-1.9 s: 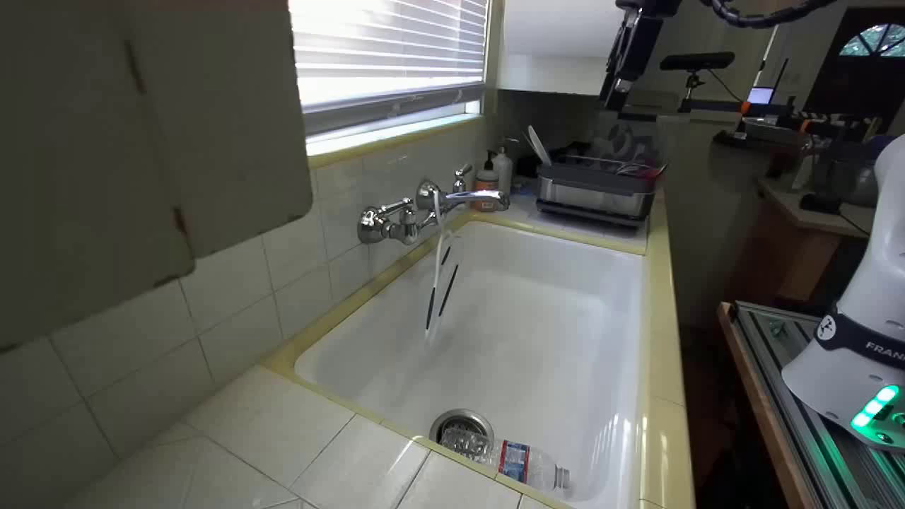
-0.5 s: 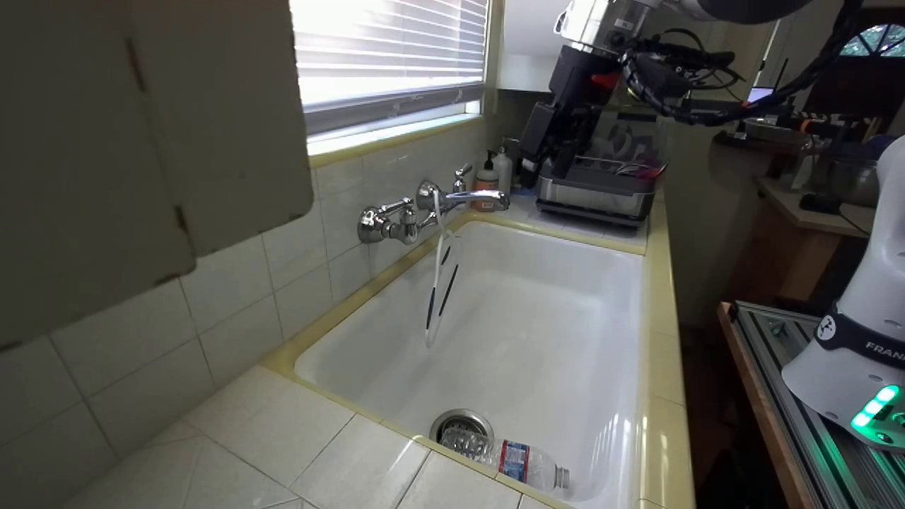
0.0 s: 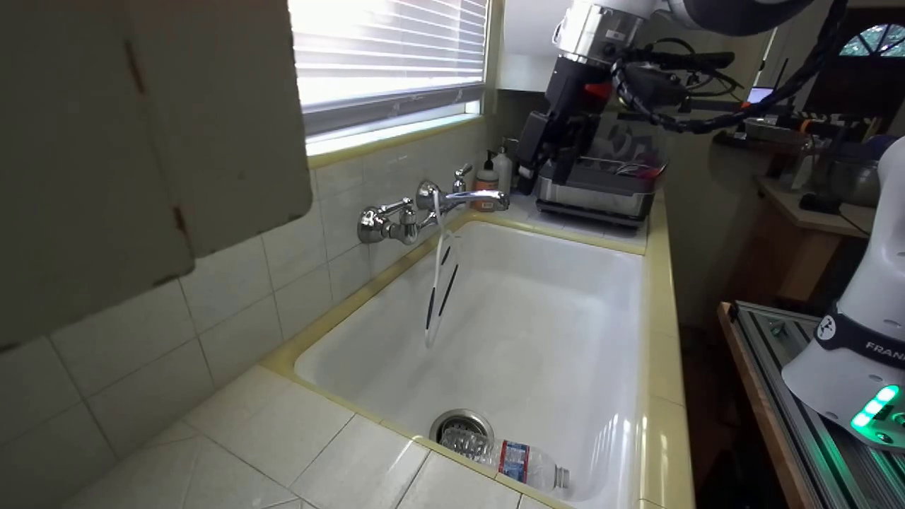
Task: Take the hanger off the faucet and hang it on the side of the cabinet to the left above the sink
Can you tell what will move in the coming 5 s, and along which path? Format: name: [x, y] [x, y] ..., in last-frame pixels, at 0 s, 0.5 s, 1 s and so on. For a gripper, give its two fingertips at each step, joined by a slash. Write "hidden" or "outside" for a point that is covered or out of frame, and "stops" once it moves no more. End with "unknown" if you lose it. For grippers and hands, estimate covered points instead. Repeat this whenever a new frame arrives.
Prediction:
gripper: [556, 182]/[525, 192] [533, 237]/[491, 243] [527, 243]/[485, 249] [524, 238]/[482, 244] [508, 237]/[468, 247] [500, 262]/[461, 277] [500, 264]/[462, 280] [491, 294]/[452, 311] [470, 302]/[430, 319] [457, 297]/[416, 311] [449, 296]/[408, 306]

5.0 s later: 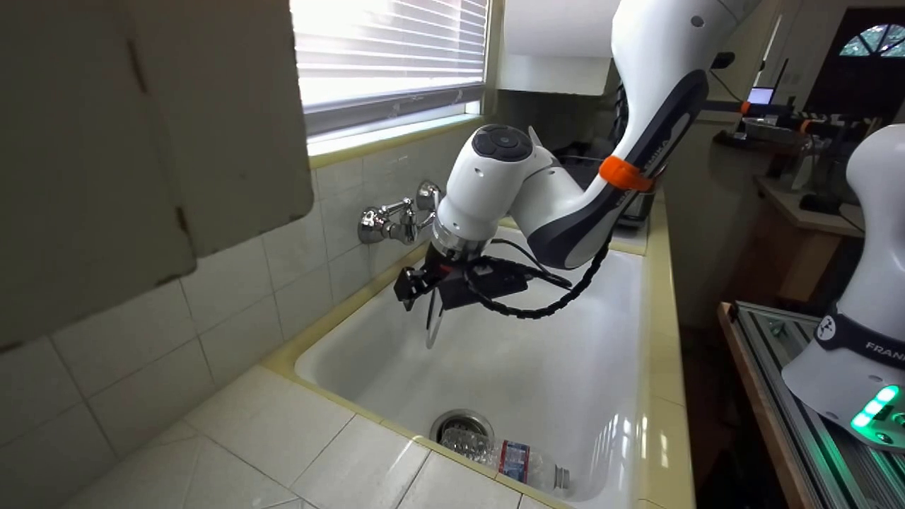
white plastic clothes hanger: [441, 276] [439, 276] [435, 273] [433, 265] [448, 262] [463, 262] [476, 263] [485, 262] [484, 268] [480, 271] [471, 271]
gripper: [449, 296]/[408, 306] [435, 296]/[412, 301] [426, 294]/[423, 295] [428, 279]/[428, 279] [437, 269]/[437, 269] [458, 281]/[458, 281] [471, 274]/[471, 274] [481, 271]/[481, 271] [486, 282]/[486, 282] [482, 287]/[482, 287] [476, 285]/[476, 285]

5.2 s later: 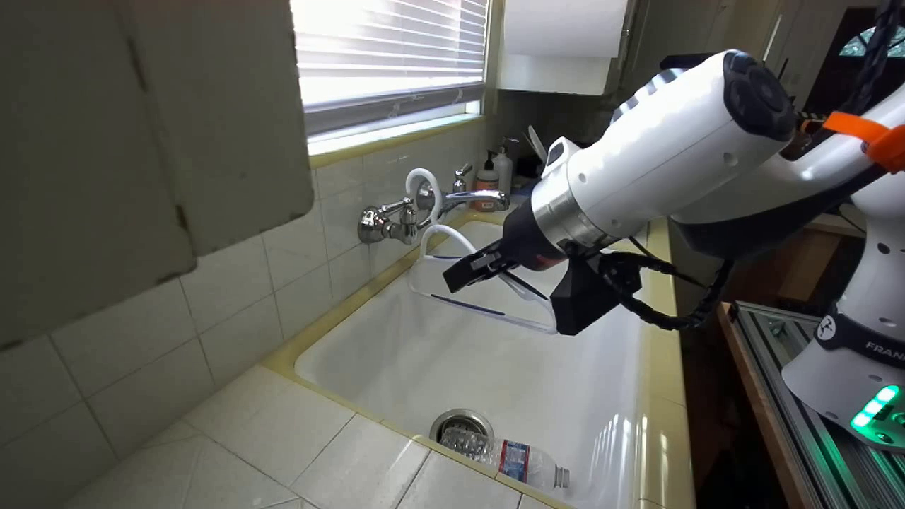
white plastic clothes hanger: [468, 271] [454, 273] [448, 264] [442, 231] [426, 186] [413, 143] [405, 112] [396, 80] [385, 40] [379, 3] hidden
gripper: [469, 282]/[469, 282] [457, 285]/[457, 285] [453, 281]/[453, 281] [445, 248]/[445, 248] [428, 202]/[428, 202] [419, 163]/[419, 163] [399, 124]/[399, 124] [378, 87]/[378, 87] [356, 44]/[356, 44] outside outside

